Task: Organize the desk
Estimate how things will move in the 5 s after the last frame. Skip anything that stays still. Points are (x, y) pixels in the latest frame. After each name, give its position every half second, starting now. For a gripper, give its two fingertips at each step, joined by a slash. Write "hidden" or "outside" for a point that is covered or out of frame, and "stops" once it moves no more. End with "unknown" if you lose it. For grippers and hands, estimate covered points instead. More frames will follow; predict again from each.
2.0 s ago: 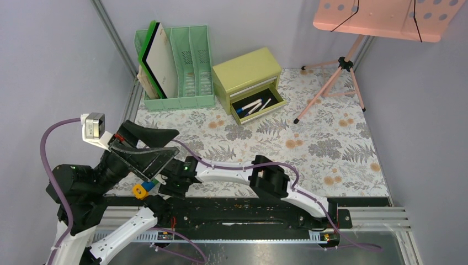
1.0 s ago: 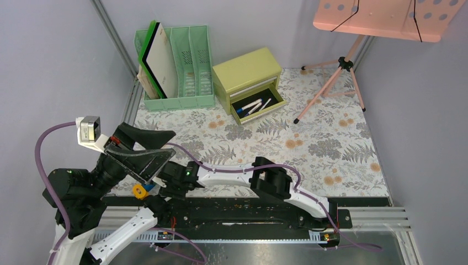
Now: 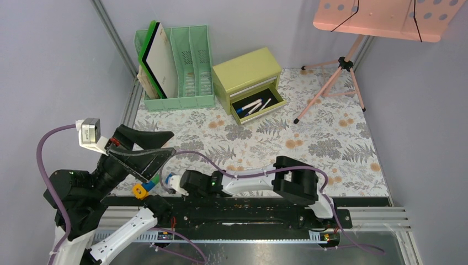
white marker with red cap: hidden (208, 193) (232, 176) (248, 163) (257, 157) (251, 139) (251, 116) (254, 105) (251, 111) stops
robot's left gripper: (174, 131)/(175, 146) (173, 132)/(182, 134) (183, 146)/(200, 140) (185, 165)/(206, 160) (188, 172)/(209, 168) (195, 180)/(215, 177) (196, 181)/(216, 178) (196, 180)/(216, 177) stops
robot's right gripper: (199, 195)/(199, 193) (225, 199)/(225, 196) (241, 182)/(242, 181) (251, 170)/(253, 170) (259, 163)/(261, 163) (251, 143)/(253, 143) (252, 119)/(253, 121) (256, 107)/(257, 109) (254, 101)/(259, 109) (255, 107)/(261, 115) (260, 120)/(261, 122)

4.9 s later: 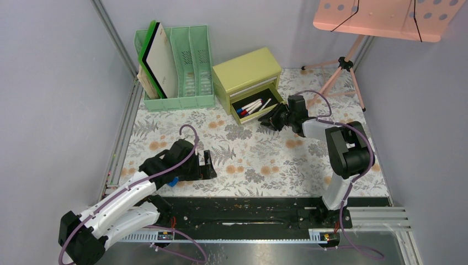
white marker with red cap: (251, 109) (251, 109) (247, 104) (241, 97) hidden hidden hidden hidden hidden hidden hidden
black-lined lower drawer: (257, 105) (257, 104) (253, 99) (248, 90) stops
robot's left gripper: (196, 176)/(216, 175) (197, 166)/(216, 165) (195, 164)/(214, 164) (194, 166)/(214, 166) (194, 168)/(214, 168) (194, 168)/(214, 168) (190, 165)/(210, 166) (181, 159)/(201, 160) stops
robot's right gripper: (259, 119)/(262, 122) (260, 119)/(260, 119) (257, 111)/(257, 111) (244, 107)/(244, 107) (239, 103)/(239, 103) (243, 111)/(243, 112) (243, 98)/(245, 105) (240, 94)/(241, 100) (238, 91)/(239, 96) (238, 91)/(238, 92) (241, 96)/(241, 96)

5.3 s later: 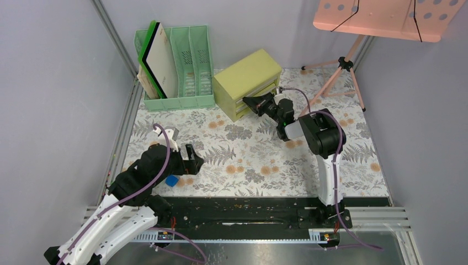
yellow-green upper drawer: (249, 84) (249, 84) (249, 84) (248, 83) (247, 81) (247, 82) (247, 83) (252, 89) (254, 94) stops
robot's left gripper: (182, 159)/(203, 160) (190, 152)/(211, 155) (215, 120)/(236, 124) (220, 112)/(240, 117) (221, 113)/(240, 116) (242, 101)/(248, 102) (242, 94)/(243, 94) (239, 92)/(239, 92) (237, 92)/(239, 92) (226, 99)/(234, 99) (196, 127)/(212, 126)
robot's right gripper: (244, 99)/(244, 99) (246, 101)/(246, 101) (252, 92)/(252, 96) (249, 91)/(249, 97) (247, 90)/(247, 90) (247, 91)/(247, 91) (249, 93)/(249, 93) (251, 98)/(251, 98) (254, 105)/(255, 107) (257, 111)/(259, 118) (265, 133)/(267, 140)

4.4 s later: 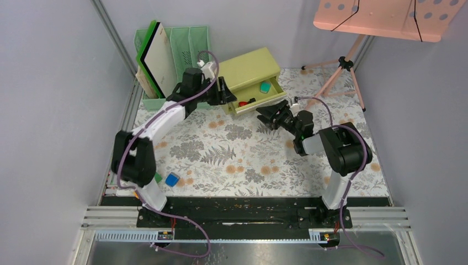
blue and grey block: (172, 180) (172, 180) (172, 180) (172, 180) (184, 187) (200, 196) (217, 201) (219, 201) (219, 201) (222, 201) (225, 201)
robot's left gripper: (228, 99)/(236, 98) (201, 122)/(216, 122) (173, 159)/(192, 149) (165, 176)/(183, 163) (166, 185)/(181, 172) (176, 176)/(179, 174) (178, 175)/(189, 166) (197, 177)/(210, 170) (204, 199)/(214, 194) (210, 204)/(216, 200) (214, 203)/(217, 201)
robot's right gripper: (257, 108)/(258, 115) (264, 130)/(266, 137) (273, 150)/(281, 155) (275, 165)/(286, 171) (275, 167)/(286, 173) (274, 166)/(285, 173) (274, 167)/(285, 174) (269, 177)/(282, 181) (239, 190)/(250, 194) (222, 194)/(231, 199) (225, 197)/(231, 199)

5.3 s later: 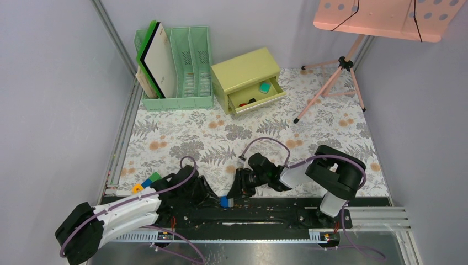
blue and grey block: (227, 201) (228, 197) (241, 160) (246, 115) (246, 100) (246, 96) (246, 93) (246, 93) (246, 93) hidden hidden
yellow-green upper drawer: (254, 95) (254, 95) (254, 95) (254, 95) (254, 95) (254, 95) (254, 95) (254, 95) (254, 95) (252, 91) (249, 86)
robot's left gripper: (214, 203)/(219, 199) (210, 193)/(221, 187) (211, 184)/(223, 179) (210, 184)/(223, 179) (211, 184)/(224, 180) (209, 185)/(222, 181) (204, 184)/(219, 180) (202, 173)/(220, 171) stops
robot's right gripper: (227, 197)/(231, 198) (229, 193)/(232, 194) (243, 157)/(246, 158) (250, 111)/(253, 114) (248, 96)/(251, 99) (248, 92)/(257, 101) (251, 95)/(261, 104) (258, 117)/(264, 124) (259, 111)/(261, 112) (257, 103)/(259, 105) (249, 96)/(251, 98)

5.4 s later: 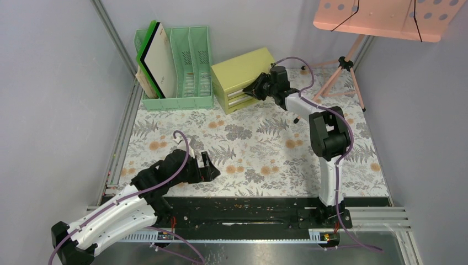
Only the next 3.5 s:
robot's left gripper: (201, 173)/(219, 172) (203, 172)/(221, 170) (218, 168)/(232, 163) (193, 145)/(205, 138) (166, 138)/(186, 135) (156, 144)/(177, 140) (159, 134)/(180, 131) (156, 127)/(177, 123)
robot's right gripper: (244, 90)/(245, 92) (248, 103)/(250, 105) (273, 132)/(279, 135) (294, 144)/(309, 152) (311, 142)/(330, 149) (317, 139)/(336, 146) (313, 131)/(333, 137) (311, 122)/(331, 126)

